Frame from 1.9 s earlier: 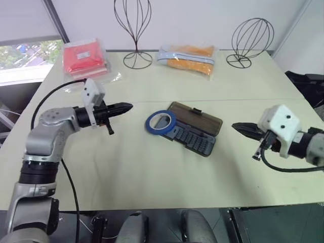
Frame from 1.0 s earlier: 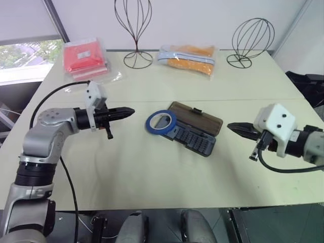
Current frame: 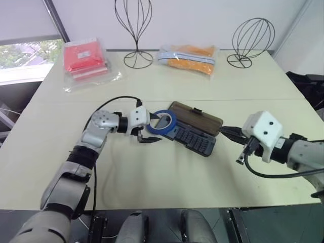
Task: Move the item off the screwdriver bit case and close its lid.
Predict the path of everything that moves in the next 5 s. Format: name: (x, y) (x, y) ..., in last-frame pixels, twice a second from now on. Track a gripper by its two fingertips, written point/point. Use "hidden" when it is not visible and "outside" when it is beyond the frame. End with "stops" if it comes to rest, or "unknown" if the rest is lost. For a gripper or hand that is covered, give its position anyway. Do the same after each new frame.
blue tape roll: (161, 122) (159, 117) (135, 115) (65, 117) (42, 133) (40, 134) (39, 134) (38, 134) (38, 134) (37, 135) (32, 138)
screwdriver bit case with tinted lid: (188, 129) (189, 129) (190, 129) (190, 129) (190, 129) (190, 129) (190, 129) (190, 130) (194, 138) (193, 142) (186, 145)
left gripper: (160, 117)/(163, 139) (160, 122)/(160, 132) (137, 121)/(140, 127) (67, 116)/(74, 121) (47, 127)/(57, 132) (82, 120)/(93, 128) (117, 112)/(129, 124) (138, 107)/(151, 121) (137, 106)/(149, 121) (137, 104)/(149, 119) (136, 101)/(148, 116)
right gripper: (219, 128)/(219, 130) (220, 128)/(220, 130) (215, 130)/(215, 132) (205, 128)/(205, 130) (204, 128)/(204, 130) (207, 124)/(212, 123) (211, 119)/(219, 116) (213, 119)/(219, 119) (211, 124)/(214, 126) (209, 127)/(211, 130) (204, 133)/(205, 135)

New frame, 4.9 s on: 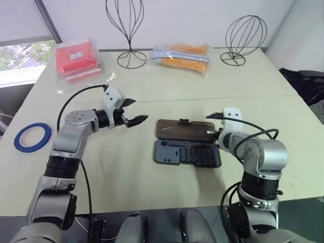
blue tape roll: (32, 138) (32, 138) (32, 138) (32, 138) (33, 137) (36, 135) stops
screwdriver bit case with tinted lid: (187, 143) (182, 152) (179, 160) (183, 165) (185, 167) stops
left gripper: (136, 101)/(148, 116) (137, 101)/(149, 116) (137, 100)/(149, 116) (137, 100)/(149, 115) (137, 101)/(150, 117) (141, 117)/(149, 132) (150, 162)/(150, 164) (163, 181)/(162, 183) stops
right gripper: (205, 132)/(207, 134) (200, 138)/(201, 140) (198, 144)/(199, 146) (204, 149)/(205, 151) (206, 152)/(209, 154) (204, 140)/(215, 134) (198, 125)/(219, 108) (195, 136)/(215, 122) (194, 143)/(208, 128) (193, 146)/(204, 132) (190, 145)/(199, 134)

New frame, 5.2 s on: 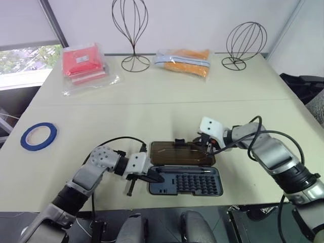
screwdriver bit case with tinted lid: (184, 168) (184, 168) (183, 168) (180, 164) (177, 155) (175, 152) (175, 152) (175, 155) (177, 163) (177, 166) (176, 166)
left gripper: (165, 180)/(164, 182) (164, 179)/(163, 181) (163, 179)/(162, 181) (154, 174)/(153, 176) (140, 150)/(139, 152) (142, 126)/(142, 128) (155, 133)/(155, 134) (158, 136)/(158, 138) (164, 147)/(164, 149) (163, 156)/(162, 157) (167, 145)/(166, 147)
right gripper: (188, 145)/(197, 134) (187, 145)/(194, 135) (188, 145)/(192, 137) (189, 142)/(190, 138) (189, 134)/(189, 131) (189, 133)/(188, 124) (187, 142)/(188, 121) (207, 131)/(216, 108) (221, 136)/(232, 113) (213, 141)/(223, 122) (192, 167)/(195, 160)

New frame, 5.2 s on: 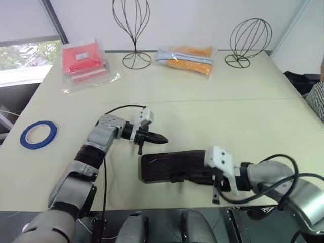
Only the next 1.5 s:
left gripper: (168, 141)/(168, 142) (171, 145)/(171, 147) (173, 148)/(173, 149) (175, 150)/(174, 151)
right gripper: (184, 177)/(184, 175) (179, 183)/(179, 181) (176, 182)/(176, 180) (173, 181)/(174, 179)

